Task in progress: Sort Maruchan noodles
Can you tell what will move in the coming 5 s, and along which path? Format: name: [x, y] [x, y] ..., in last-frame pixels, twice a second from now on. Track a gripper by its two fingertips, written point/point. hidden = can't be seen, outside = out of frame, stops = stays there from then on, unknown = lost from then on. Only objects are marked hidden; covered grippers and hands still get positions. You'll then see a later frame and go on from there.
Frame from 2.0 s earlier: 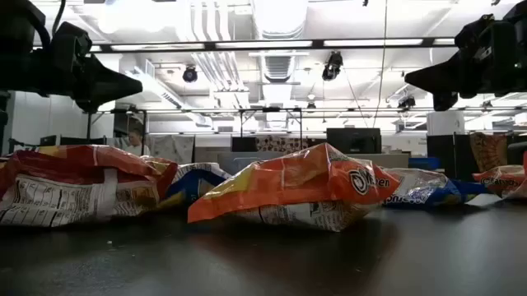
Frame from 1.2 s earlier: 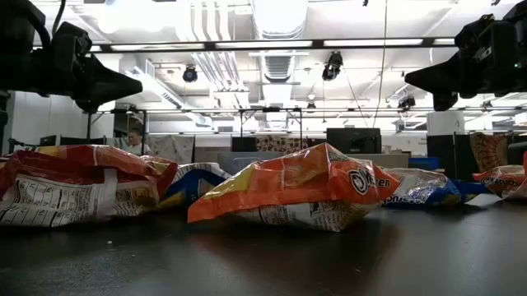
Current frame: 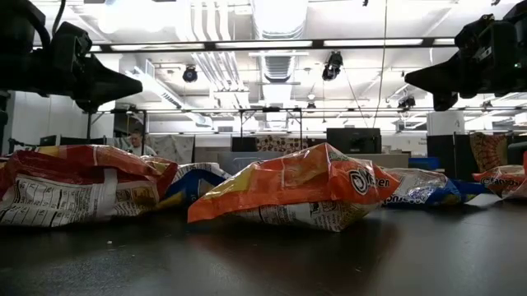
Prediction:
left gripper: [142, 88]/[141, 84] [142, 88]/[141, 84] [142, 88]/[141, 84] [141, 72]/[139, 66] [142, 42]/[138, 31] [161, 48]/[158, 37] [184, 63]/[183, 53] [211, 97]/[213, 86] [248, 113]/[250, 105] [286, 137]/[288, 133] [303, 140]/[305, 136]
right gripper: [404, 76]/[405, 81] [405, 76]/[405, 81] [405, 76]/[406, 81] [404, 75]/[405, 80] [398, 78]/[399, 83] [377, 97]/[379, 101] [357, 108]/[359, 112] [359, 123]/[362, 127] [356, 126]/[359, 130] [350, 119]/[353, 124] [347, 115]/[350, 120]

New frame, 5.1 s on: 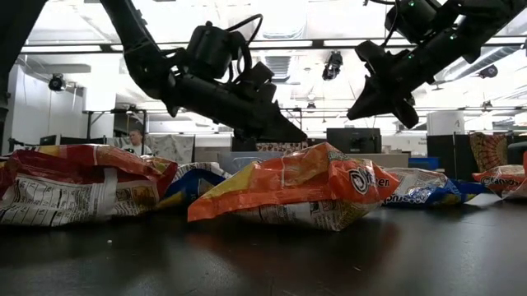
orange Maruchan noodle packet: hidden hidden hidden hidden hidden hidden hidden hidden [265, 174] [264, 163] [265, 150]
left gripper: [306, 139]/[307, 136] [306, 139]/[307, 136] [300, 145]/[302, 141] [264, 150]/[266, 147] [245, 161]/[248, 157] [249, 177]/[253, 173] [241, 180]/[245, 175] [233, 183]/[237, 178] [223, 183]/[228, 178] [225, 173]/[229, 168] [236, 149]/[239, 143]
right gripper: [347, 114]/[350, 119] [345, 113]/[350, 120] [337, 100]/[347, 116] [315, 107]/[327, 124] [294, 130]/[308, 145] [278, 153]/[296, 167] [275, 162]/[293, 174] [272, 171]/[290, 181] [256, 162]/[282, 178] [252, 153]/[277, 165] [263, 140]/[276, 146]

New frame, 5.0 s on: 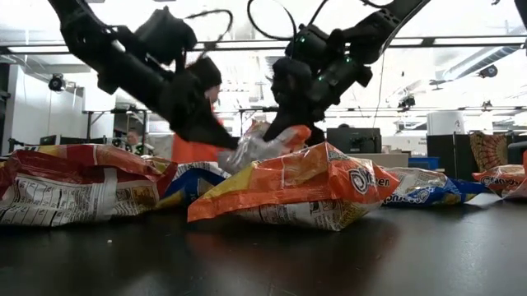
orange Maruchan noodle packet: [265, 150] [292, 100] [297, 84] [281, 101] [266, 122] [265, 139] [263, 156] [263, 160] stops
left gripper: [236, 149]/[239, 143] [242, 83]/[244, 77] [242, 80]/[244, 75] [238, 108]/[240, 104] [234, 136]/[236, 132] [235, 143]/[237, 140] [236, 150]/[237, 148] stops
right gripper: [263, 140]/[276, 146] [290, 88]/[297, 89] [294, 75]/[299, 75] [280, 93]/[284, 93] [266, 115]/[270, 115] [265, 132]/[268, 133] [263, 150]/[267, 150] [261, 150]/[266, 151] [258, 149]/[262, 149] [255, 145]/[260, 143] [258, 128]/[262, 127]

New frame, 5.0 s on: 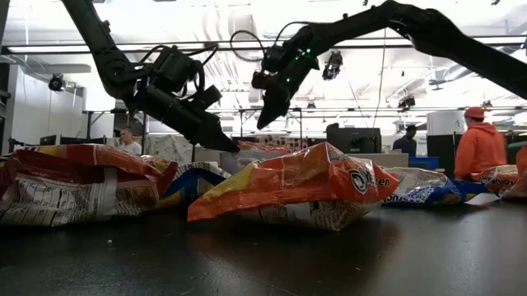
left gripper: [238, 152]/[240, 150] [238, 152]/[240, 150] [237, 145]/[239, 142] [243, 118]/[245, 114] [253, 103]/[254, 99] [260, 83]/[263, 78] [268, 70]/[269, 64] [283, 81]/[285, 75] [310, 110]/[312, 105] [336, 139]/[339, 134] [348, 165]/[352, 161]
right gripper: [258, 128]/[262, 127] [268, 154]/[273, 154] [274, 127]/[296, 118] [285, 104]/[311, 104] [352, 126]/[391, 115] [397, 164]/[444, 138] [380, 170]/[428, 154] [371, 167]/[417, 156] [382, 169]/[420, 163] [393, 170]/[422, 170] [394, 170]/[437, 173]

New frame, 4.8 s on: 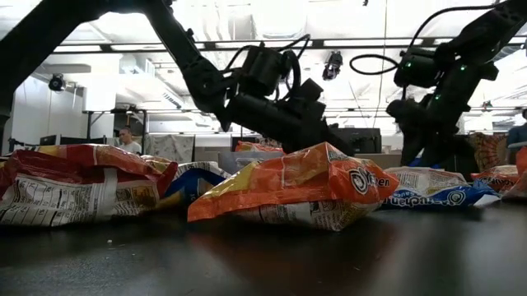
blue Maruchan noodle packet: hidden [384, 181] [384, 180] [384, 177] [383, 176] [374, 167] [363, 134] [388, 132] [391, 143] [383, 155] [382, 162]
left gripper: [352, 156]/[356, 152] [343, 179]/[348, 175] [343, 179]/[348, 175] [343, 179]/[348, 175] [343, 179]/[348, 175] [333, 161]/[337, 157] [322, 86]/[325, 83] [316, 65]/[321, 56] stops
right gripper: [400, 171]/[424, 173] [385, 169]/[455, 173] [375, 164]/[451, 173] [371, 160]/[436, 176] [371, 166]/[424, 181] [362, 156]/[390, 160] [364, 115]/[375, 117] [391, 111]/[399, 113] [390, 124]/[398, 126] [380, 137]/[388, 139] [375, 144]/[385, 146]

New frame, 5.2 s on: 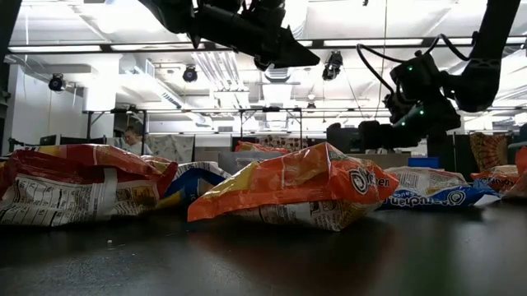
reddish Maruchan noodle packet: [158, 174] [158, 174] [158, 174] [158, 174] [158, 174] [158, 174] [158, 174] [158, 174] [158, 174] [158, 173] [165, 158]
left gripper: [318, 64]/[320, 59] [316, 68]/[319, 63] [313, 74]/[316, 69] [298, 99]/[300, 94] [247, 135]/[249, 132] [210, 154]/[215, 151] [189, 159]/[196, 156] [182, 174]/[191, 167] [178, 185]/[186, 176] [172, 186]/[176, 179] [179, 152]/[182, 149]
right gripper: [374, 147]/[384, 149] [368, 142]/[398, 144] [379, 124]/[401, 127] [360, 106]/[376, 110] [360, 107]/[371, 118] [361, 110]/[369, 123] stops

